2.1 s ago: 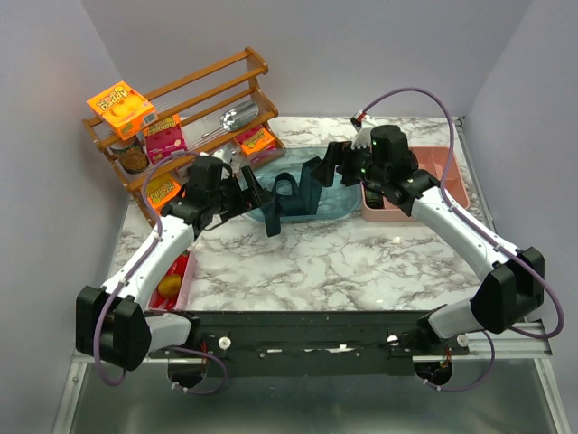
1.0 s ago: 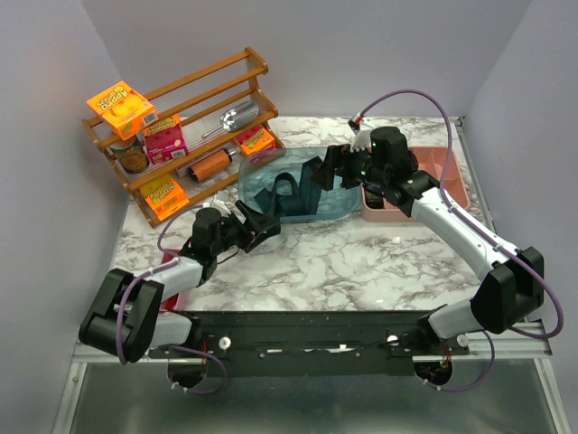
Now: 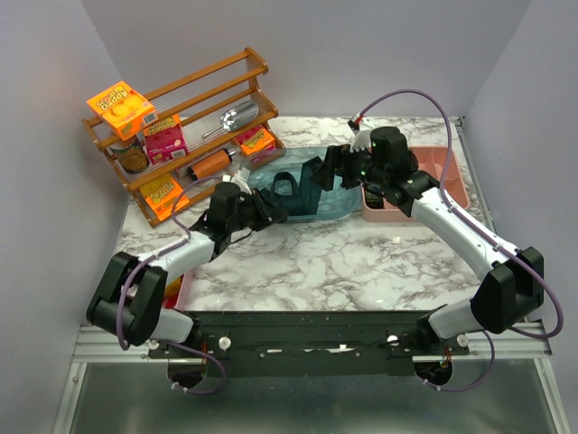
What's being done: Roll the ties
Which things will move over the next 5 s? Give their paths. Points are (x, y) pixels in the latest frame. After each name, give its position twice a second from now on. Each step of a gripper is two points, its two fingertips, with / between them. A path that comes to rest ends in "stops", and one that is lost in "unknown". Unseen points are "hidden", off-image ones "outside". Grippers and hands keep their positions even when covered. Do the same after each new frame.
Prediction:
dark green necktie: (294, 193) (294, 193) (294, 197) (293, 198) (293, 197) (293, 197) (293, 197) (296, 191) (308, 174) (323, 166) (321, 169)
robot's left gripper: (285, 214)/(286, 213) (274, 176)/(276, 176) (272, 235)/(277, 237) (269, 233)/(273, 235) (268, 232)/(273, 234) (269, 234)/(273, 235) (268, 234)/(274, 236) (235, 200)/(265, 202) (264, 156)/(289, 158) (306, 133)/(314, 140) (317, 137)/(321, 141)
robot's right gripper: (311, 178)/(334, 172) (308, 175)/(330, 170) (299, 184)/(317, 183) (276, 218)/(290, 225) (269, 216)/(277, 230) (263, 217)/(269, 232) (259, 222)/(259, 222) (260, 193)/(260, 193) (305, 134)/(305, 134) (330, 115)/(330, 115) (327, 116)/(327, 116)

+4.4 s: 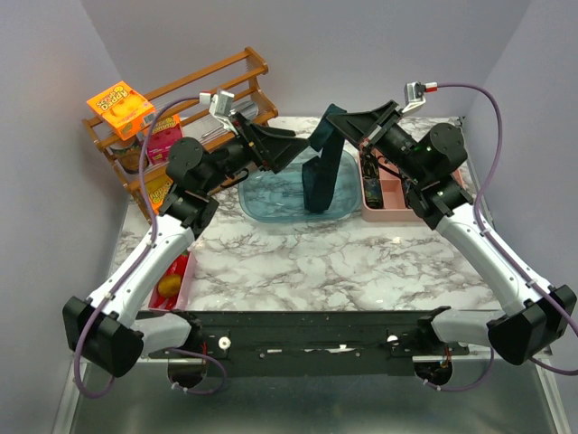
dark green necktie: (323, 165) (321, 168) (319, 171) (305, 182) (283, 197) (266, 210) (259, 220) (248, 240) (237, 253) (280, 248) (360, 231)
robot's left gripper: (294, 131)/(307, 138) (311, 134)/(316, 141) (321, 139)/(321, 139) (302, 122)/(302, 122) (258, 170)/(258, 170) (234, 211)/(234, 211) (229, 239)/(229, 239) (217, 263)/(217, 263) (206, 282)/(206, 282) (230, 249)/(230, 249) (319, 178)/(319, 178)
robot's right gripper: (329, 115)/(329, 115) (329, 115)/(329, 115) (322, 122)/(322, 122) (309, 156)/(312, 164) (312, 198)/(321, 209) (284, 225)/(297, 238) (268, 217)/(278, 237) (254, 214)/(263, 232) (257, 224)/(257, 224) (299, 184)/(299, 184) (391, 189)/(391, 189)

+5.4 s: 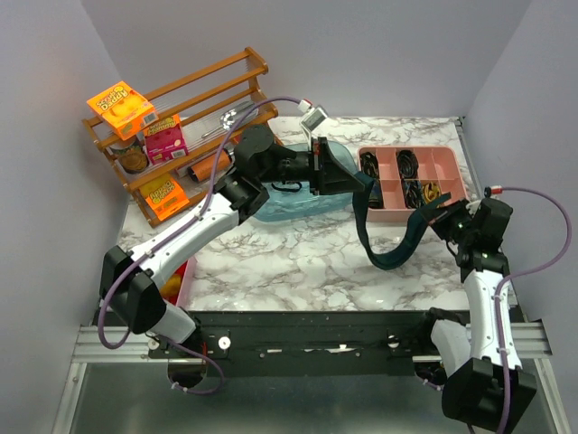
dark green necktie: (392, 242) (375, 265) (370, 268) (368, 264) (365, 258) (365, 256) (364, 257) (360, 257) (356, 258) (352, 258) (347, 258)
robot's left gripper: (363, 183)/(363, 183) (340, 226)/(340, 226) (313, 238)/(313, 238) (298, 242)/(298, 242) (287, 248)/(287, 248) (276, 260)/(276, 260) (267, 266)/(267, 266) (253, 278)/(253, 278) (238, 287)/(238, 287) (227, 276)/(227, 276) (213, 270)/(229, 271)
robot's right gripper: (424, 212)/(424, 212) (416, 243)/(416, 243) (417, 240)/(418, 241) (418, 238)/(420, 240) (409, 235)/(425, 254) (425, 225)/(444, 246) (408, 227)/(426, 244) (366, 229)/(388, 237) (333, 235)/(357, 234) (330, 242)/(353, 239) (330, 244)/(354, 241)

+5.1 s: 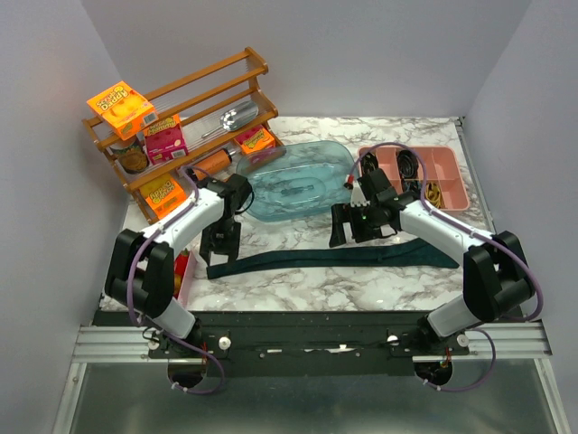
robot's left gripper: (211, 265)/(227, 266) (231, 233)/(245, 236) (309, 226)/(317, 229) (357, 249)/(357, 250) (345, 262)/(345, 262) stops
robot's right gripper: (331, 244)/(355, 241) (339, 234)/(366, 232) (387, 222)/(412, 234) (412, 235)/(430, 255) (415, 235)/(432, 254) (419, 235)/(430, 248) (422, 240)/(426, 244) (427, 239)/(427, 239) (436, 240)/(436, 240) (441, 250)/(441, 250) (432, 236)/(452, 259)

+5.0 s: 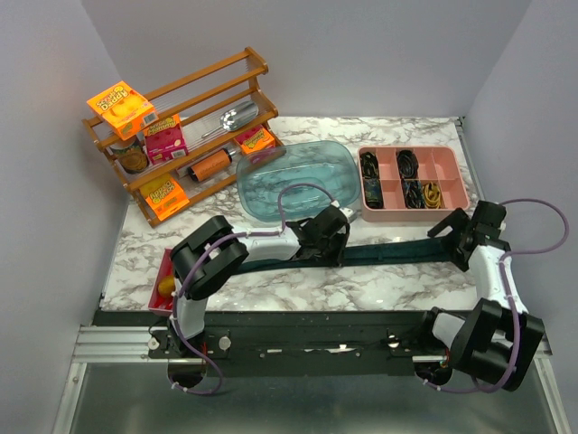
dark green necktie: (349, 256) (348, 257) (347, 257) (347, 257) (347, 257) (348, 257) (353, 256) (359, 254) stops
robot's left gripper: (342, 264)/(342, 264) (348, 246)/(360, 253) (303, 200)/(317, 202) (246, 199)/(268, 195) (231, 226)/(255, 219) (226, 237)/(250, 229) (226, 241)/(248, 234) (232, 245)/(234, 245) (230, 252)/(230, 252) (230, 252)/(230, 252) (226, 231)/(233, 228)
robot's right gripper: (432, 235)/(452, 258) (427, 223)/(448, 244) (372, 226)/(399, 233) (304, 259)/(328, 248) (293, 260)/(313, 250) (298, 259)/(315, 250) (304, 255)/(322, 248) (311, 250)/(329, 245) (311, 250)/(329, 245) (312, 250)/(330, 244) (315, 250)/(336, 241)

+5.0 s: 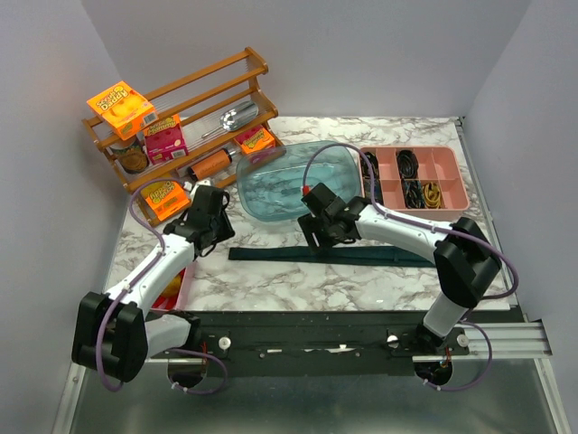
robot's left gripper: (223, 233)/(230, 230) (220, 252)/(231, 246) (225, 253)/(234, 248) (225, 252)/(234, 247) (227, 252)/(232, 250) (230, 247)/(230, 247) (232, 243)/(232, 243) (238, 242)/(238, 242) (241, 243)/(241, 243) (245, 244)/(245, 244) (243, 238)/(243, 238)
robot's right gripper: (313, 248)/(334, 239) (282, 243)/(286, 240) (251, 244)/(251, 244) (246, 254)/(246, 254) (244, 253)/(244, 253) (244, 253)/(244, 253) (244, 253)/(244, 253) (244, 255)/(244, 255) (242, 255)/(242, 255) (245, 256)/(245, 256) (255, 246)/(255, 246)

